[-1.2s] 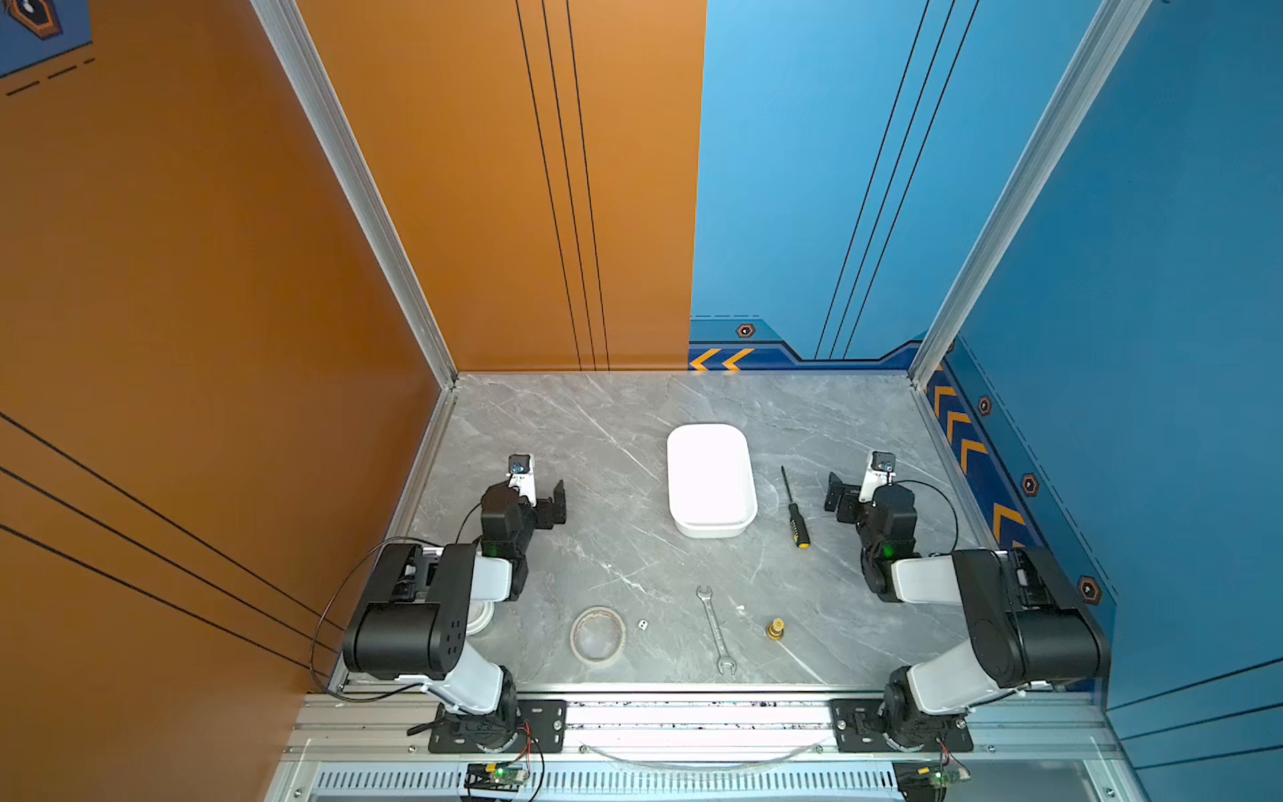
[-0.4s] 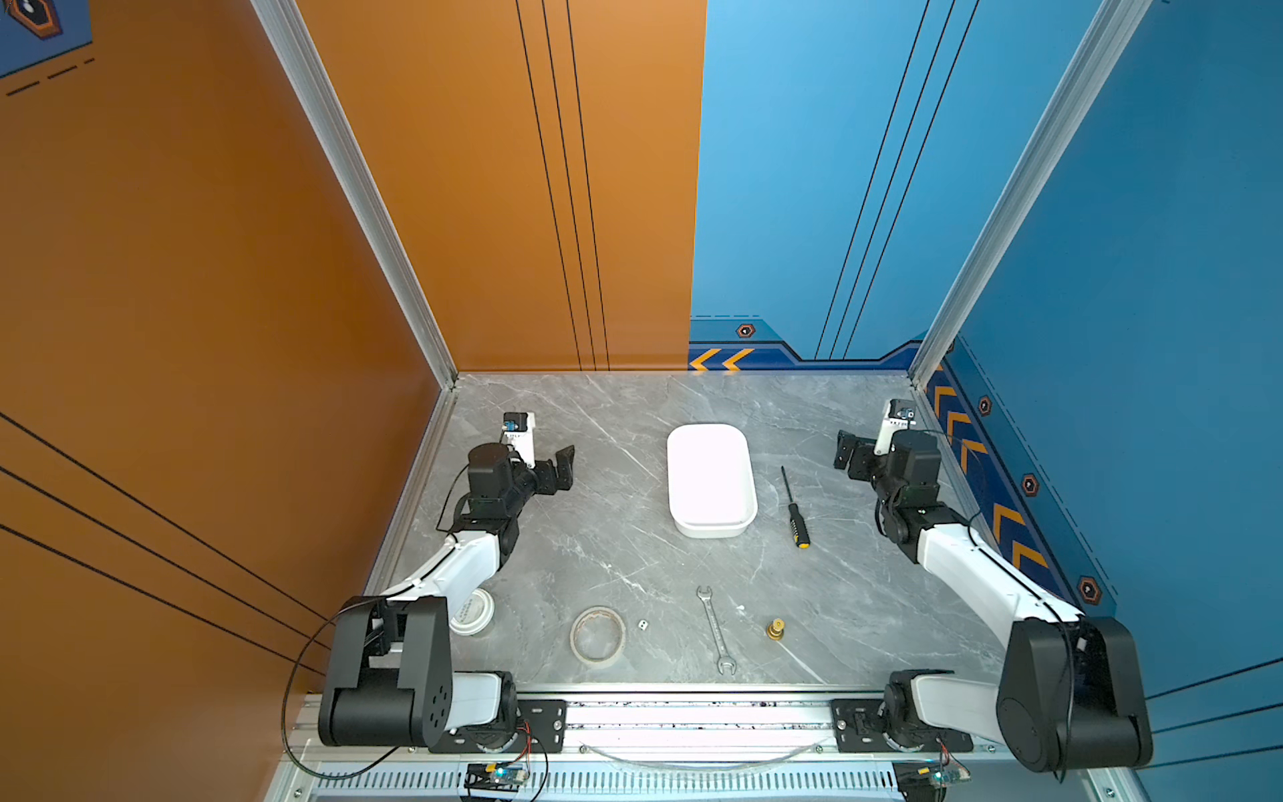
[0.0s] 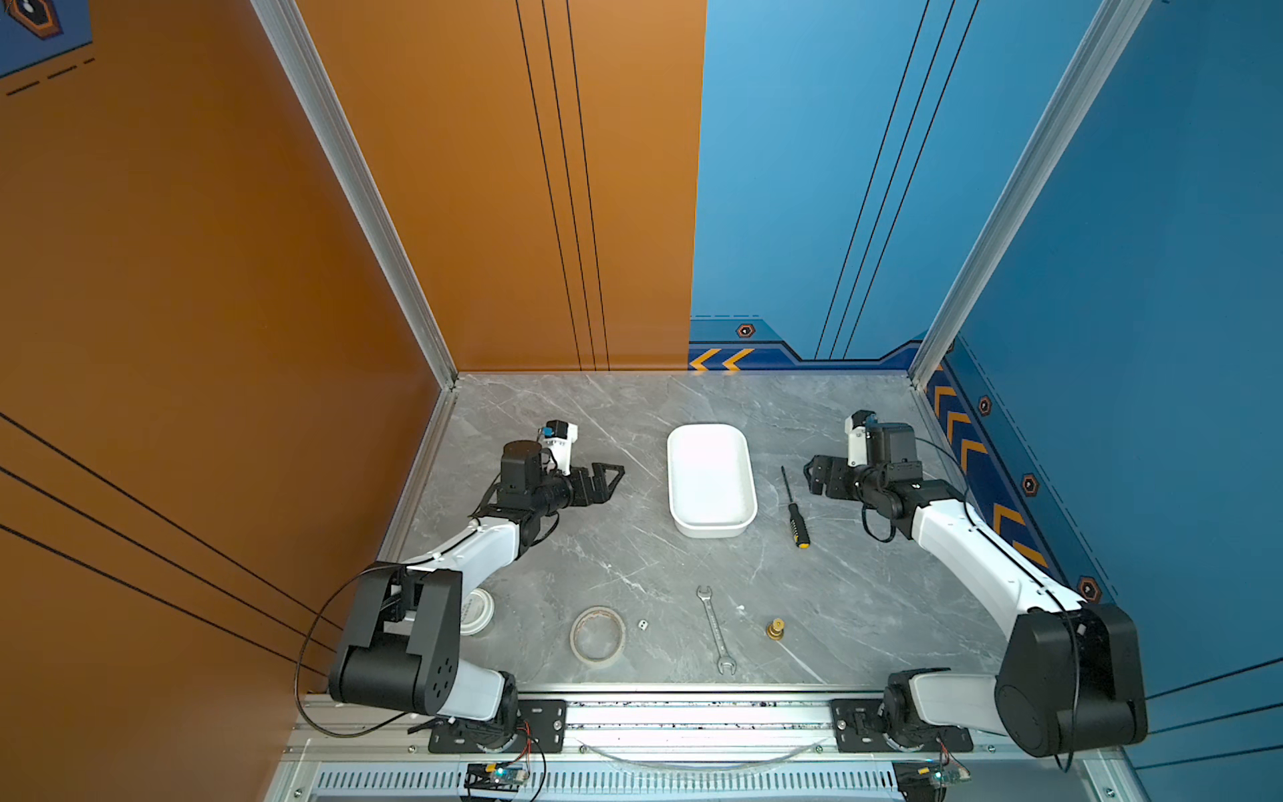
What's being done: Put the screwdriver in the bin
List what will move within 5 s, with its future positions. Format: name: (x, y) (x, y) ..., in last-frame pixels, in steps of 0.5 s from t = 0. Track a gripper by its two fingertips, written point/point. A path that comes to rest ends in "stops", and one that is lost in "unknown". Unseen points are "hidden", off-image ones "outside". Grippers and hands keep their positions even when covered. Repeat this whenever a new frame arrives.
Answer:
black and yellow screwdriver: (796, 513) (796, 513) (796, 513) (796, 513) (797, 506) (787, 467) (738, 453) (721, 466) (718, 475) (715, 481) (714, 489)
robot's left gripper: (589, 471)/(621, 469) (611, 485)/(638, 477) (616, 493)/(643, 483) (618, 506)/(649, 497) (620, 510)/(651, 503) (617, 510)/(650, 504) stops
robot's right gripper: (807, 469)/(851, 473) (784, 513)/(823, 517) (784, 517)/(816, 519) (786, 522)/(803, 523) (792, 523)/(800, 523) (787, 479)/(795, 479) (728, 459)/(736, 459) (716, 479)/(725, 480) (715, 488)/(723, 489) (711, 494)/(719, 495) (709, 500)/(718, 501)

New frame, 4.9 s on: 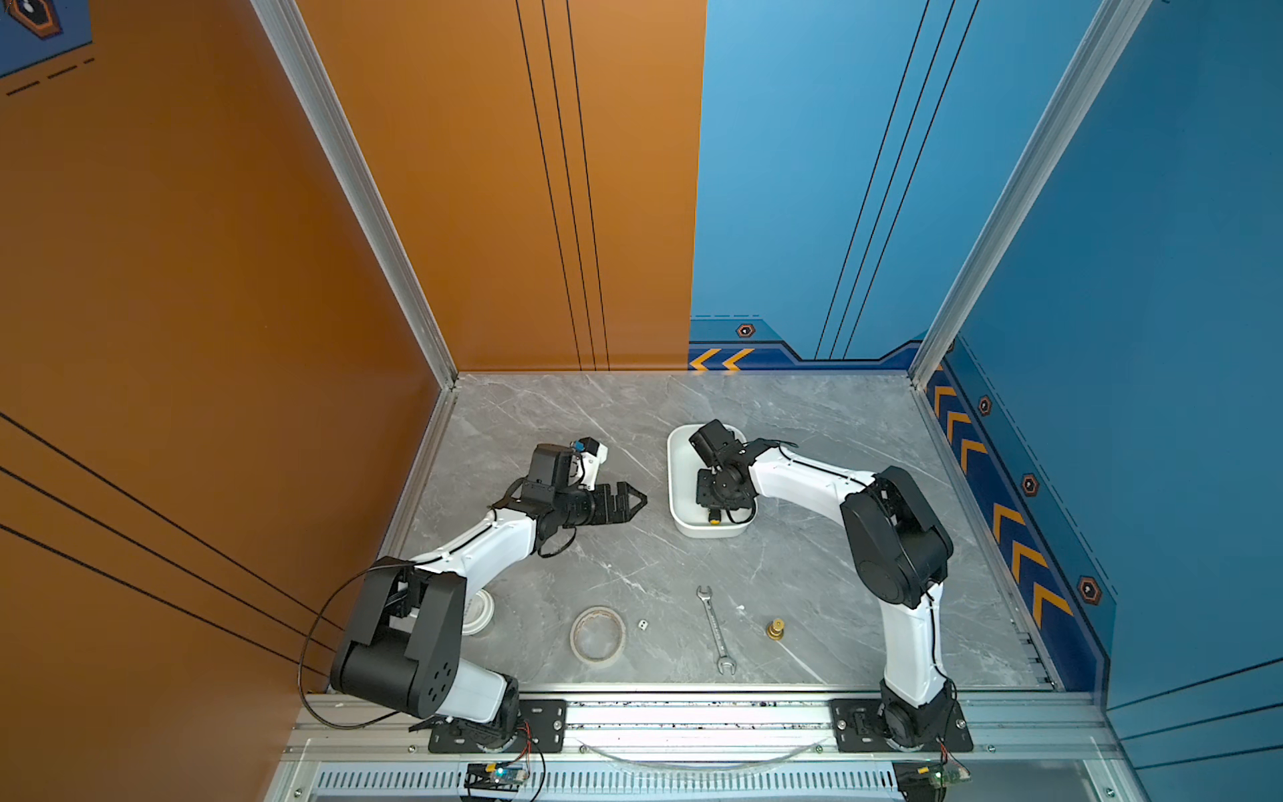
robot's left gripper: (612, 503)/(646, 500) (610, 502)/(644, 499) (590, 492)/(628, 494) (544, 497)/(591, 502) (503, 503)/(554, 502) (503, 500)/(553, 503) (524, 489)/(570, 498) (514, 474)/(560, 476) stops
robot's right gripper: (709, 499)/(718, 500) (703, 499)/(720, 501) (699, 472)/(724, 471) (776, 478)/(804, 473) (842, 494)/(872, 495) (845, 479)/(874, 482) (845, 482)/(874, 485) (838, 475)/(878, 480) stops

